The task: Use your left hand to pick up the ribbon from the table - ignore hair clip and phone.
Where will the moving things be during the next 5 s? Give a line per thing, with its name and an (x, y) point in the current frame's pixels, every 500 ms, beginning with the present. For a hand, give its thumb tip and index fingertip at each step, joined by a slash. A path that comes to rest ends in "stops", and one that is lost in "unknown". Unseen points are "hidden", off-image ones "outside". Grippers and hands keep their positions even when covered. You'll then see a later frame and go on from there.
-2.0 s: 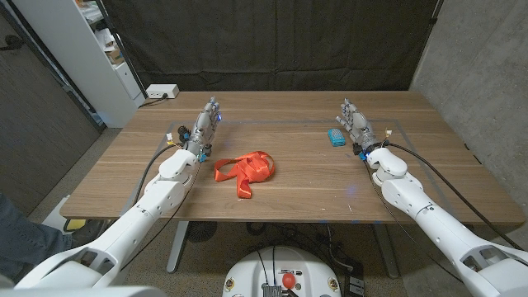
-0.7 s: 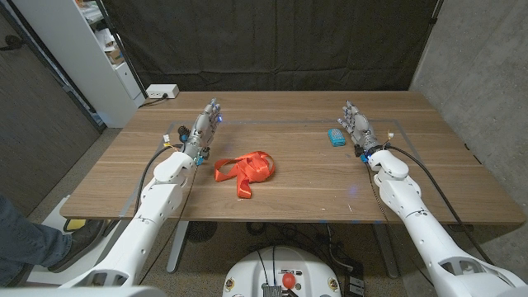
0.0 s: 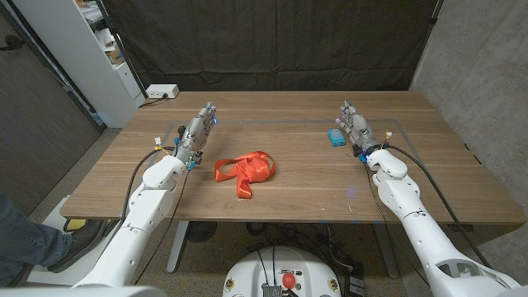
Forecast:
left robot hand: (214, 108)/(210, 102) (211, 107)/(207, 103) (210, 106)/(205, 103) (211, 104)/(207, 104) (213, 104)/(208, 106) (213, 105)/(209, 106) (215, 110)/(213, 107) (218, 115)/(217, 107) (225, 120)/(223, 108) (235, 125)/(231, 110) (241, 130)/(235, 112)
right robot hand: (336, 120)/(345, 101) (336, 120)/(346, 101) (337, 119)/(347, 101) (338, 119)/(348, 100) (339, 118)/(349, 99) (340, 117)/(349, 98) (341, 116)/(350, 97) (341, 116)/(351, 97) stops

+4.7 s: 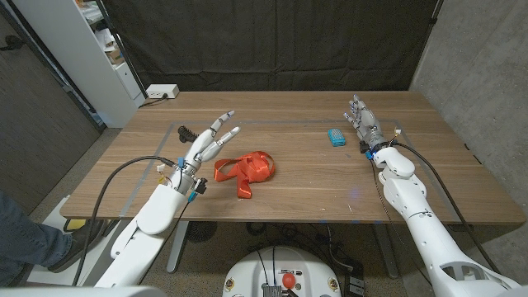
left robot hand: (239, 128)/(234, 111) (242, 132)/(235, 113) (246, 136)/(236, 114) (252, 139)/(240, 115) (257, 144)/(246, 117) (258, 149)/(249, 120) (257, 154)/(250, 124) (256, 158)/(250, 128) (256, 163)/(251, 134) (256, 167)/(253, 140) (258, 171)/(258, 144)

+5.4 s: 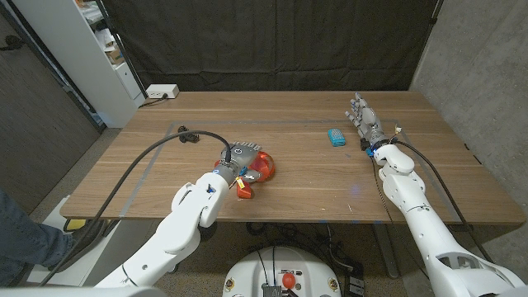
left robot hand: (260, 174)/(262, 148) (262, 175)/(262, 151) (263, 177)/(263, 153) (262, 178)/(262, 157) (261, 178)/(260, 162) (259, 178)/(259, 167) (257, 176)/(257, 170) (255, 174)/(257, 170) (254, 171)/(257, 167) (254, 166)/(257, 162) (253, 159)/(257, 156)

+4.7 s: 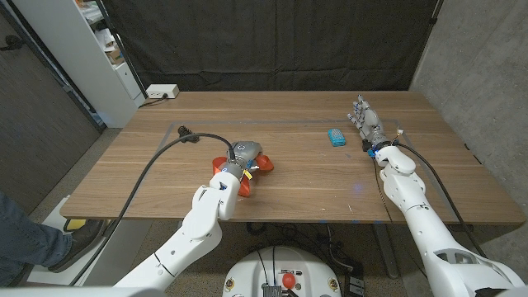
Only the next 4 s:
red satin ribbon: (244, 166) (244, 162) (244, 158) (244, 153) (244, 148) (243, 142) (242, 136) (240, 132) (237, 129)
left robot hand: (254, 163)/(257, 160) (253, 157)/(257, 153) (251, 149)/(256, 145) (250, 142)/(255, 136) (249, 134)/(254, 128) (248, 125)/(253, 119) (247, 118)/(252, 111) (245, 110)/(250, 102) (244, 103)/(249, 93)

